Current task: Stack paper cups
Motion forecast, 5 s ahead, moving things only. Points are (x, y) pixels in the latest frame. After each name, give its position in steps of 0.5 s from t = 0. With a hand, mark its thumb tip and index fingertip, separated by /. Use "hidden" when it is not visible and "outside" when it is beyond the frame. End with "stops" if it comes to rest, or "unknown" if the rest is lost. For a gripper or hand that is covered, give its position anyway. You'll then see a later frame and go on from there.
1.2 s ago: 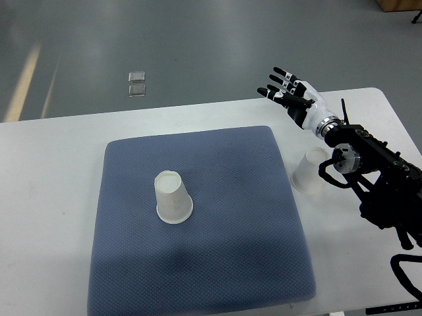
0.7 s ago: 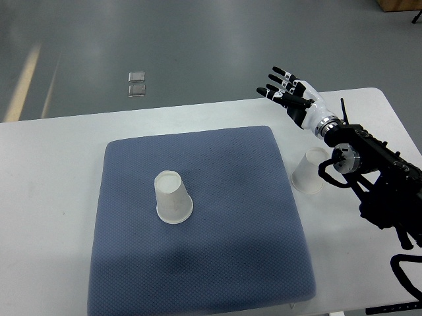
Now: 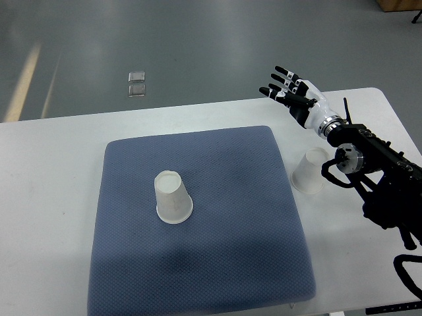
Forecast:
white paper cup: (311, 171) (311, 171) (311, 171) (311, 171) (311, 171) (311, 171) (311, 171) (311, 171) (303, 153) (262, 118) (206, 123)
white and black robot hand: (260, 90)/(276, 68) (275, 84)/(289, 58) (295, 110)/(290, 69) (312, 148)/(287, 105) (326, 173)/(291, 140) (333, 172)/(302, 143) (324, 173)/(296, 149) (320, 174)/(297, 156) (310, 154)/(291, 139) (270, 117)/(250, 102) (215, 122)/(190, 108)

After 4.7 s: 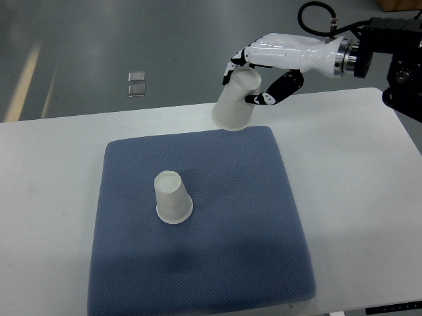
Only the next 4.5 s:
white paper cup: (236, 100) (186, 138) (148, 168) (157, 168) (166, 168) (170, 175) (171, 188) (172, 195) stops
white and black robot hand: (246, 99)/(224, 83) (195, 136)/(168, 124) (156, 165)/(126, 158) (163, 166)/(134, 159) (171, 166)/(142, 161) (178, 173)/(141, 162) (185, 182)/(133, 164) (190, 162)/(136, 125) (213, 103)/(196, 57) (243, 77)/(255, 46)

